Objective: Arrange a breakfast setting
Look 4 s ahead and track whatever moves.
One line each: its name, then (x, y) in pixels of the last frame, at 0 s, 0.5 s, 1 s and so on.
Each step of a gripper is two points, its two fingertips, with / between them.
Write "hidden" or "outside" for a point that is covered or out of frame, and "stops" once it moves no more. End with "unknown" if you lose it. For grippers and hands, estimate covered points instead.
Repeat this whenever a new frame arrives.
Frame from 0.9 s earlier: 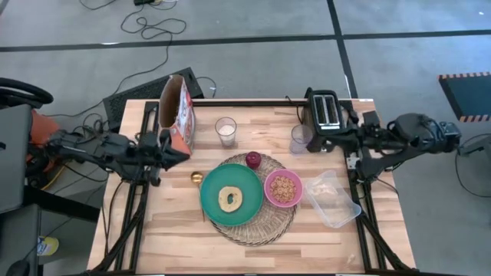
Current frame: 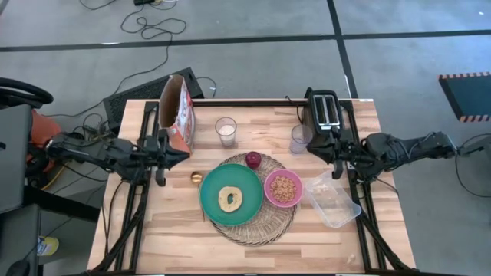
robot's left gripper: (190, 155)/(190, 155) (193, 168)/(193, 168) stops
robot's right gripper: (307, 149)/(307, 147) (310, 162)/(309, 161) (313, 164)/(313, 162) (308, 168)/(307, 166) stops

